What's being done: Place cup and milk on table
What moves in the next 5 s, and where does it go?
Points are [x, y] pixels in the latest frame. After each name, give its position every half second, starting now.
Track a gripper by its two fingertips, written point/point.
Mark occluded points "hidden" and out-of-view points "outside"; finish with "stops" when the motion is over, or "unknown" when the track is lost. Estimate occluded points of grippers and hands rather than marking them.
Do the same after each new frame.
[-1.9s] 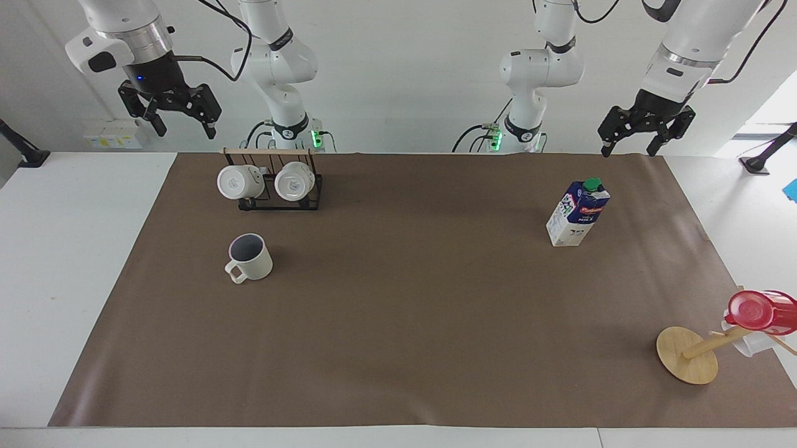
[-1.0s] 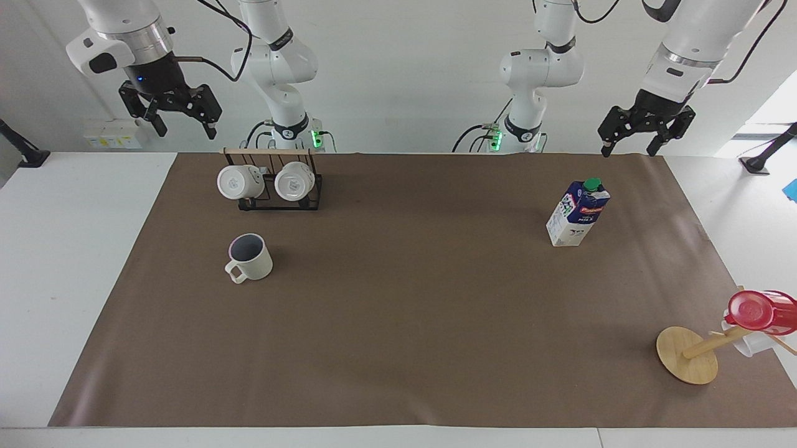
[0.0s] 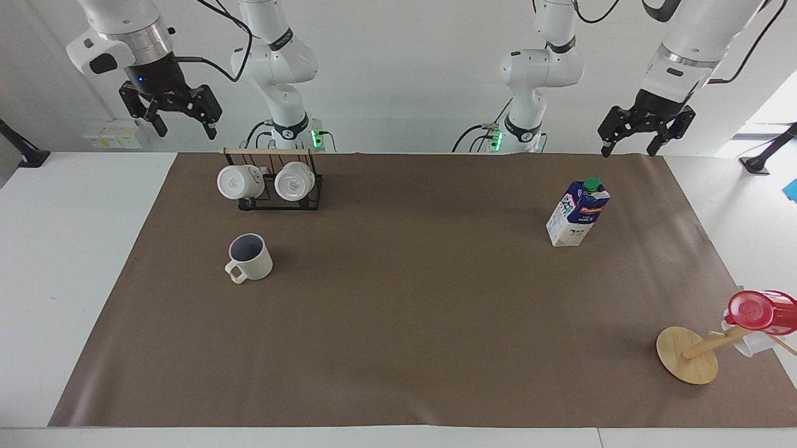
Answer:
robot's right gripper: [165, 133]/[211, 136] [165, 133]/[211, 136] [165, 132]/[211, 135] [168, 134]/[214, 137] [181, 152]/[226, 155] [208, 191]/[249, 193] [232, 232]/[270, 234] [242, 249]/[278, 250] [245, 257]/[279, 259] [245, 261]/[279, 263] [250, 263]/[276, 266]

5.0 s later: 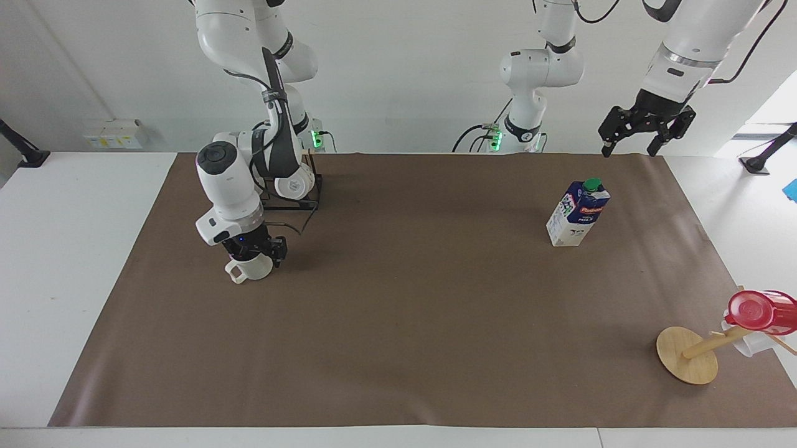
white mug with dark interior: [249, 258] [248, 265] [251, 268] [276, 262] [326, 248] [369, 240] [381, 240] [390, 241] stops
robot's left gripper: [609, 154]/[651, 152] [608, 154]/[651, 152] [609, 154]/[651, 152] [609, 154]/[652, 152] [609, 154]/[651, 152] [607, 153]/[650, 151] [607, 153]/[649, 151] [604, 151]/[647, 149] [601, 150]/[643, 148] [601, 149]/[642, 148] [594, 162]/[635, 161]
robot's right gripper: [250, 263]/[276, 266] [262, 266]/[264, 266] [261, 271]/[263, 271] [298, 264]/[299, 264] [345, 255]/[346, 255] [383, 249]/[384, 250] [393, 250]/[394, 251] [402, 250]/[404, 251] [407, 250]/[408, 251] [406, 251]/[409, 252] [395, 243]/[418, 256]

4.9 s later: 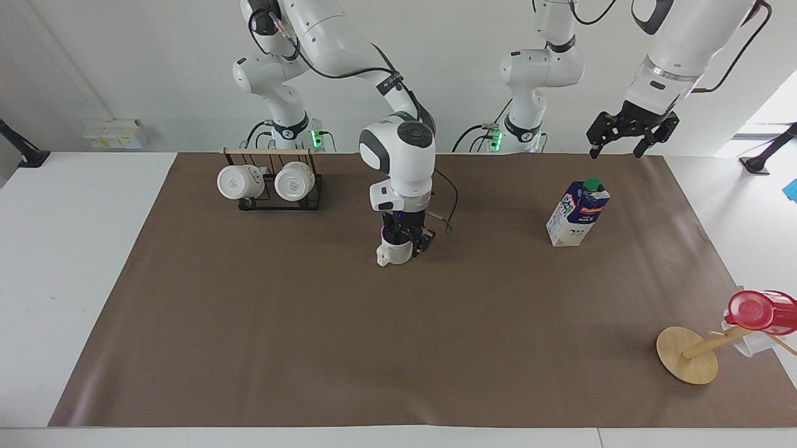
blue and white milk carton: [578, 213] [578, 213] [578, 213] [578, 213] [578, 213] [578, 213] [578, 213] [579, 213] [563, 211] [527, 210] [494, 214]
robot's left gripper: [596, 159]/[636, 157] [582, 176]/[621, 176] [575, 181]/[612, 182] [571, 189]/[607, 190] [576, 194]/[611, 195] [575, 195]/[609, 196] [579, 197]/[603, 198] [580, 198]/[601, 198] [568, 194]/[588, 194] [530, 191]/[550, 190] [481, 197]/[499, 196]
robot's right gripper: [397, 245]/[416, 256] [388, 235]/[420, 248] [357, 213]/[393, 221] [323, 205]/[361, 209] [267, 201]/[308, 205] [230, 197]/[269, 204] [197, 196]/[237, 203] [182, 180]/[224, 187] [172, 145]/[215, 152] [165, 119]/[210, 125] [170, 125]/[215, 131]

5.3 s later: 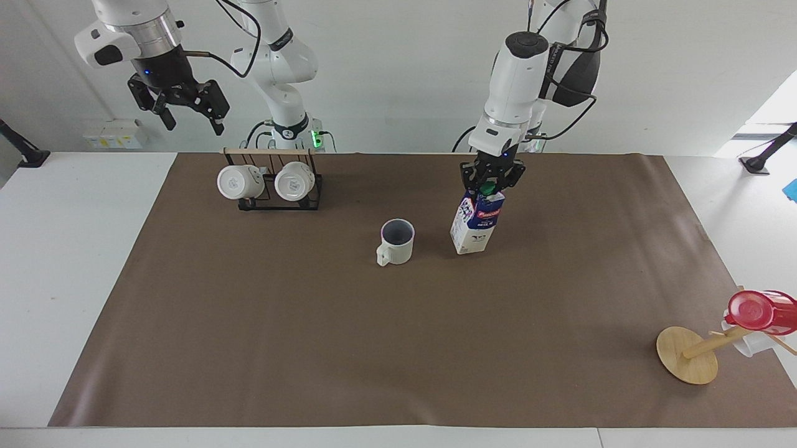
blue and white milk carton: [477, 219] [460, 230] [451, 233] stops
robot's left gripper: [474, 207]/[493, 205] [447, 217]/[465, 215] [445, 221]/[464, 218] [437, 219]/[471, 214] [436, 205]/[472, 200] [488, 192]/[528, 187] [556, 190]/[600, 187] [572, 181]/[615, 177] [575, 168]/[618, 166] [581, 165]/[625, 164] [582, 165]/[626, 164]

